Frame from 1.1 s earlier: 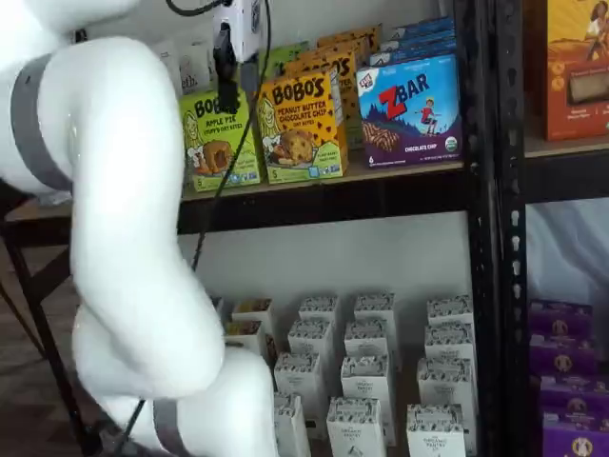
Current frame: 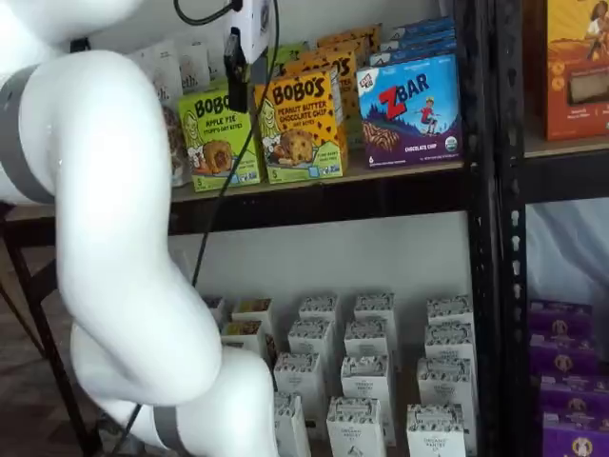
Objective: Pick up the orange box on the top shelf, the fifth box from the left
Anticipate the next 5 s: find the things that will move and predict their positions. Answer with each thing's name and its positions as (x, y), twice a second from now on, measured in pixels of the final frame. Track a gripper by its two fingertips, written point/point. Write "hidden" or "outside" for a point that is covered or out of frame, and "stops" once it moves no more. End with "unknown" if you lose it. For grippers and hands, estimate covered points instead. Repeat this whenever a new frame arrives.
gripper: (240, 108)/(259, 82) (254, 88)/(271, 60) (269, 87)/(284, 57) (279, 99)/(293, 69) (282, 107)/(295, 79) (283, 110)/(296, 86) (284, 110)/(297, 89) (286, 111)/(296, 94) stops

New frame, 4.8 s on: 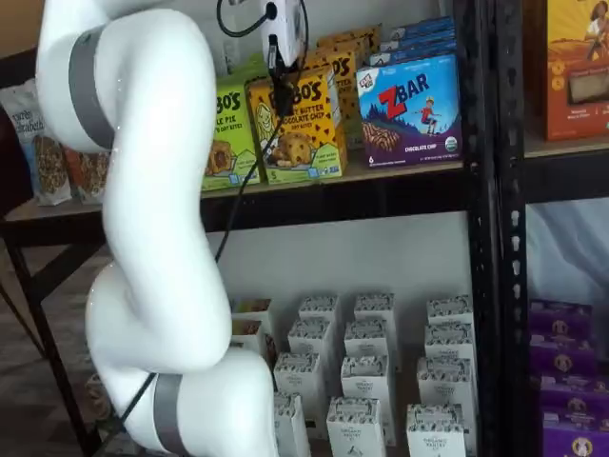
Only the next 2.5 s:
orange Bobo's peanut butter box: (297, 126) (295, 126) (295, 124) (287, 132) (280, 141) (272, 149)
gripper: (286, 109)/(294, 96) (285, 108)/(291, 99) (287, 107)/(291, 100) (283, 103)/(288, 96) (268, 111)/(274, 104) (258, 129)/(264, 122)

